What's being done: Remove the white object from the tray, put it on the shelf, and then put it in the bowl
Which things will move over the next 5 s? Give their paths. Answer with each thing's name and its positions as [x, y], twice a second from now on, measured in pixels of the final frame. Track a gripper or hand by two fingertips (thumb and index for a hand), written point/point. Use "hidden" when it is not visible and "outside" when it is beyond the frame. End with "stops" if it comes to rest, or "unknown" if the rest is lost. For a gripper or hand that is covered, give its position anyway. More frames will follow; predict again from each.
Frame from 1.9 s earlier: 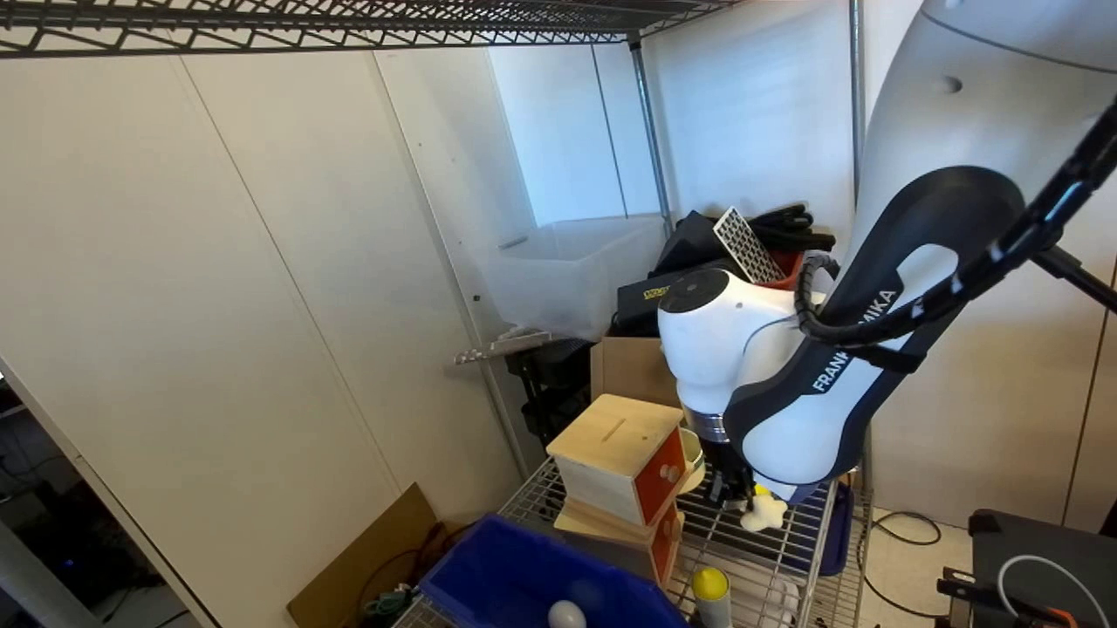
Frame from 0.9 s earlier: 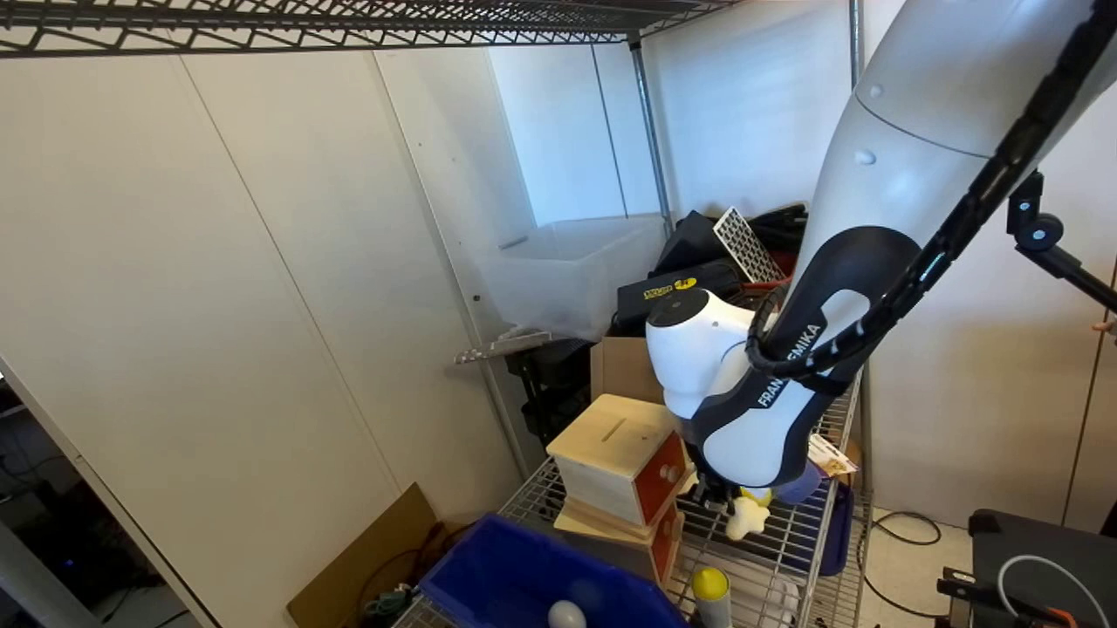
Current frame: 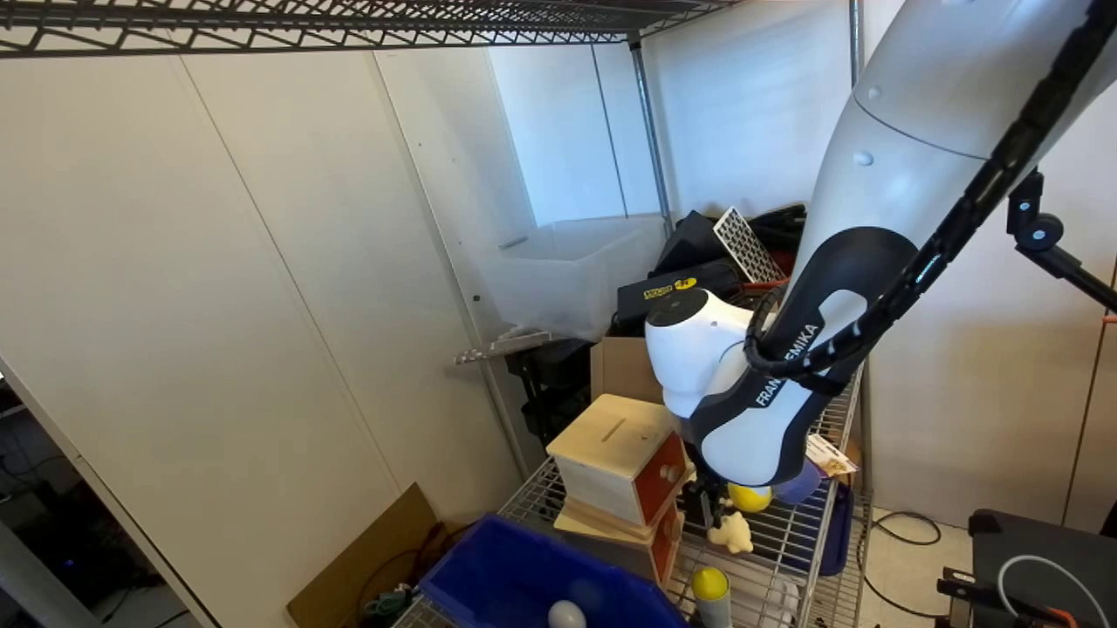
human hand: [1115, 316]/[1105, 319] outside outside outside outside outside outside outside outside outside [1115, 344]/[1105, 351]
gripper: [742, 474]/[716, 521] [745, 484]/[718, 532] [763, 494]/[733, 542] [794, 501]/[763, 552] [816, 493]/[784, 545] [823, 484]/[791, 536] [821, 480]/[793, 535] [796, 477]/[774, 531] [775, 478]/[758, 529] [770, 492]/[755, 542] [759, 494]/[743, 543]

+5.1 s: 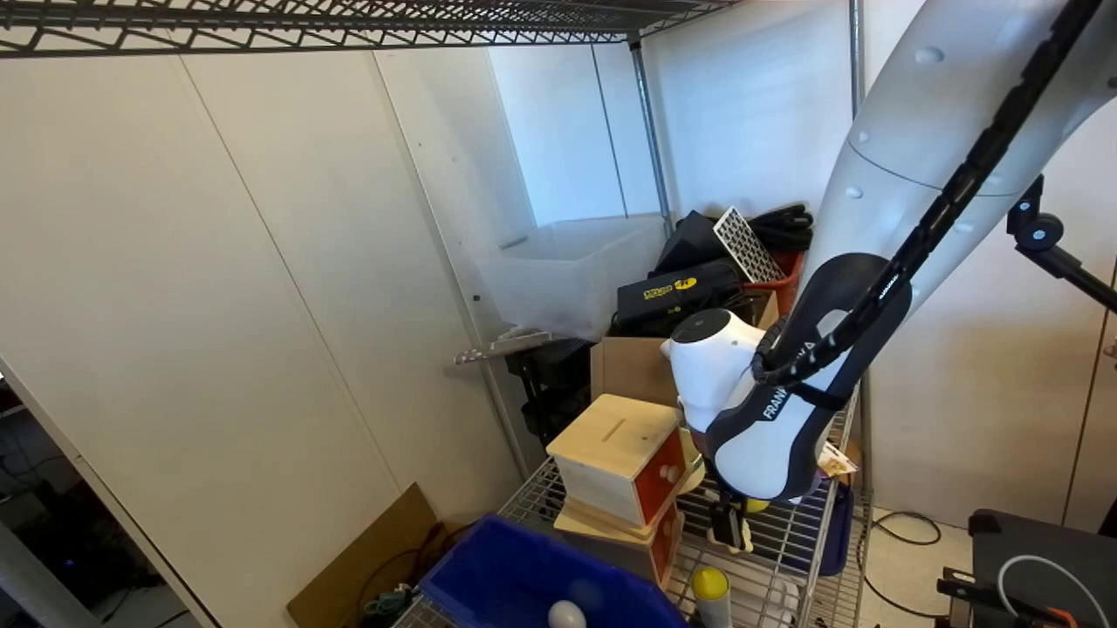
gripper: [756, 494]/[740, 543] [738, 505]/[724, 554] [739, 502]/[727, 551] [739, 501]/[727, 551] [747, 506]/[736, 557] [758, 503]/[748, 557] [751, 477]/[739, 530] [729, 457]/[716, 509] [722, 451]/[708, 503] [703, 438]/[688, 489] [694, 436]/[676, 486]

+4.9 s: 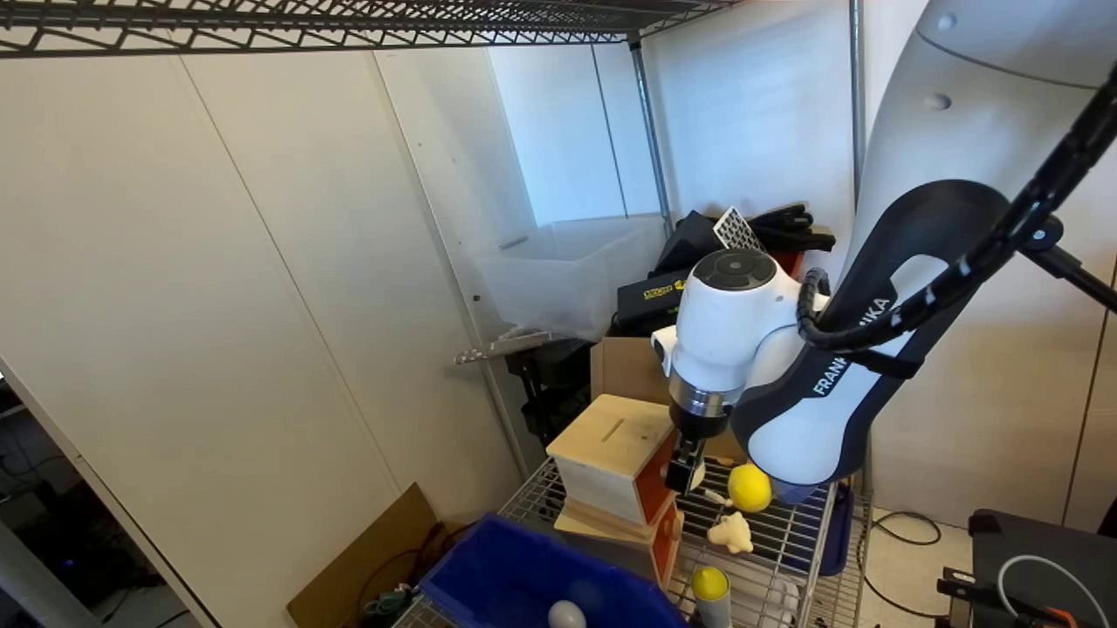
gripper: [696, 436]/[679, 485] [688, 435]/[668, 484] [686, 433]/[666, 481] [687, 432]/[666, 480] [686, 431]/[666, 479] [685, 427]/[663, 475] [681, 427]/[659, 475] [704, 453]/[684, 504] [735, 470]/[716, 523] [749, 487]/[734, 543] [733, 484]/[720, 537]

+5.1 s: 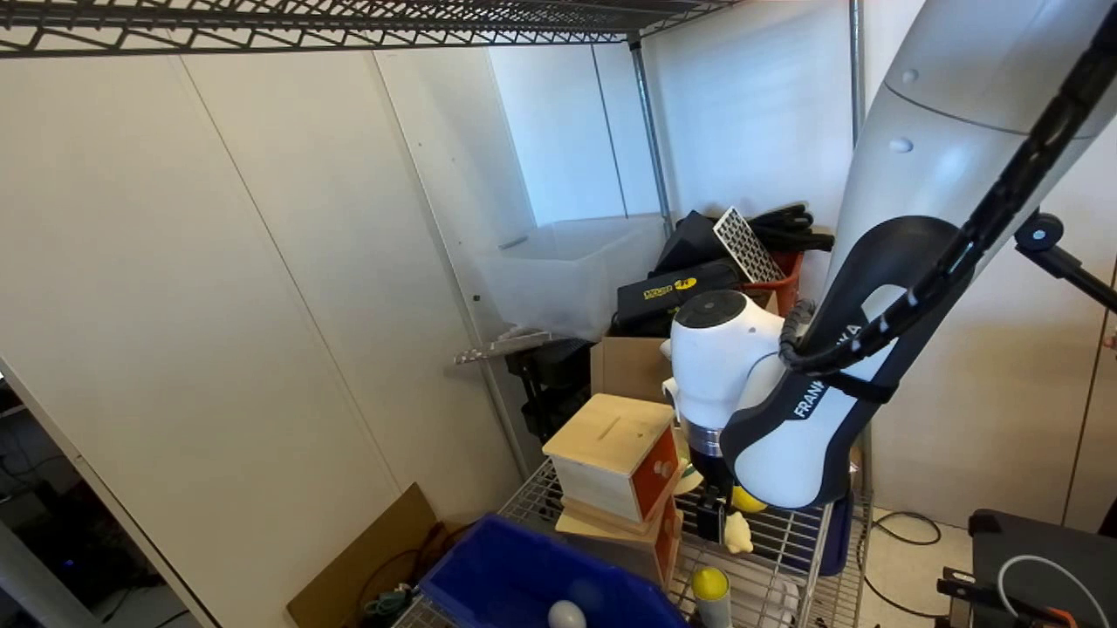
human hand: [1115, 333]/[1105, 340] [1112, 348]/[1096, 356] [1114, 356]/[1101, 365] outside outside outside outside outside outside outside [1114, 345]/[1099, 352]
gripper: [732, 484]/[719, 537] [734, 492]/[721, 543] [736, 499]/[723, 549] [737, 497]/[724, 547] [751, 514]/[737, 565] [758, 517]/[743, 568] [761, 510]/[746, 559] [756, 528]/[749, 550] [754, 544]/[754, 545] [752, 529]/[744, 553] [748, 508]/[730, 554]

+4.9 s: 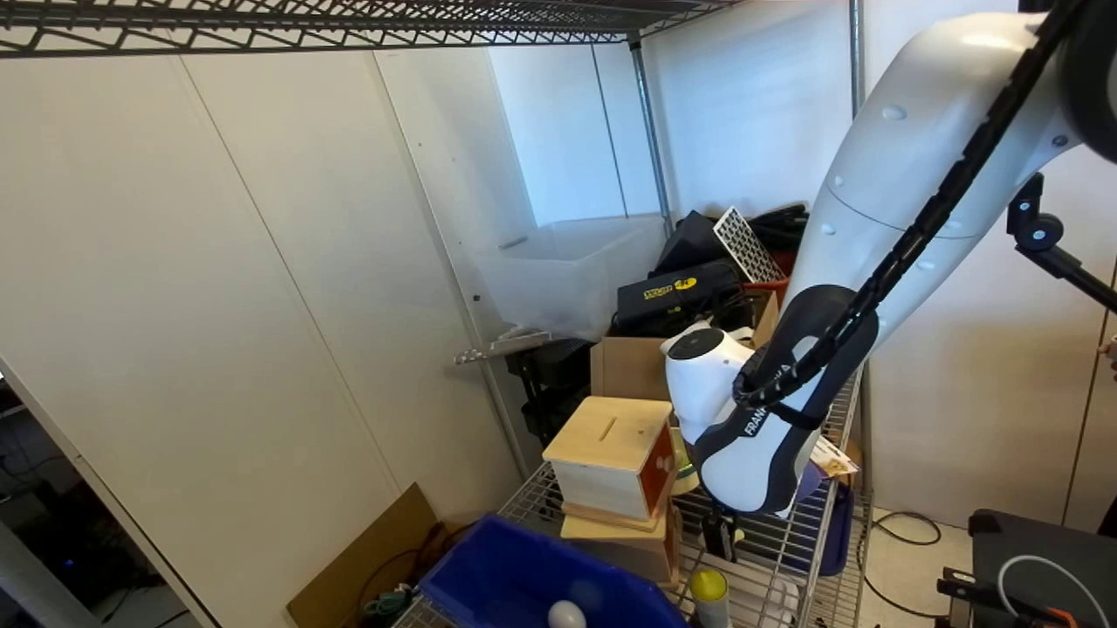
small white plush toy: [723, 530] [723, 530] [723, 530] [716, 530] [709, 529] [703, 529] [701, 528] [696, 525] [696, 517] [703, 504] [713, 477]
gripper: [749, 511]/[733, 556] [734, 497]/[715, 543] [735, 510]/[715, 556] [736, 523]/[718, 565] [730, 541]/[723, 557] [723, 554]/[723, 556] [720, 550]/[719, 552] [718, 545]/[717, 547] [721, 537]/[720, 539] [727, 524]/[726, 526] [741, 494]/[740, 496]

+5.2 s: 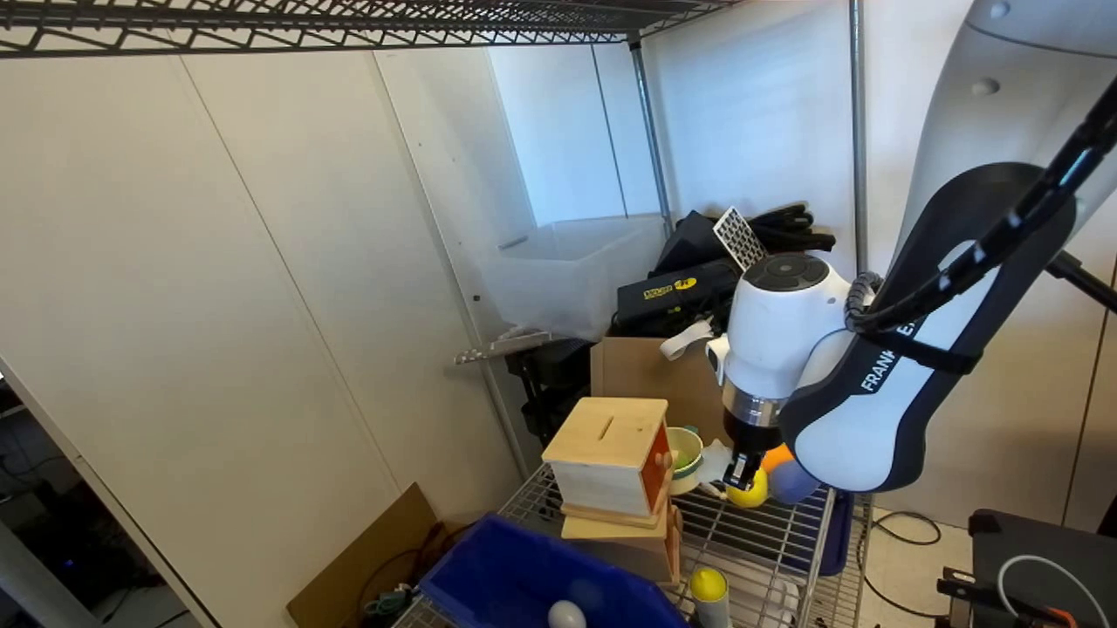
small white plush toy: [717, 464] [720, 436] [707, 429] [692, 426] [694, 417] [696, 407] [690, 406] [682, 407] [679, 454] stops
human hand: outside outside [1103, 288]/[1077, 298] [1106, 286]/[1084, 297] [1096, 279]/[1071, 289] [1087, 273]/[1057, 285] [1084, 270]/[1052, 282] [1083, 267]/[1049, 279] [1086, 267]/[1056, 284] outside outside
gripper: [744, 482]/[743, 483] [746, 457]/[745, 459] [735, 450]/[734, 451] [718, 445]/[717, 447] [716, 434]/[715, 435] [722, 422]/[720, 424] [711, 413]/[710, 414] [702, 407]/[701, 408] [707, 394]/[687, 412] [714, 396]/[678, 430] [726, 421]/[688, 458]

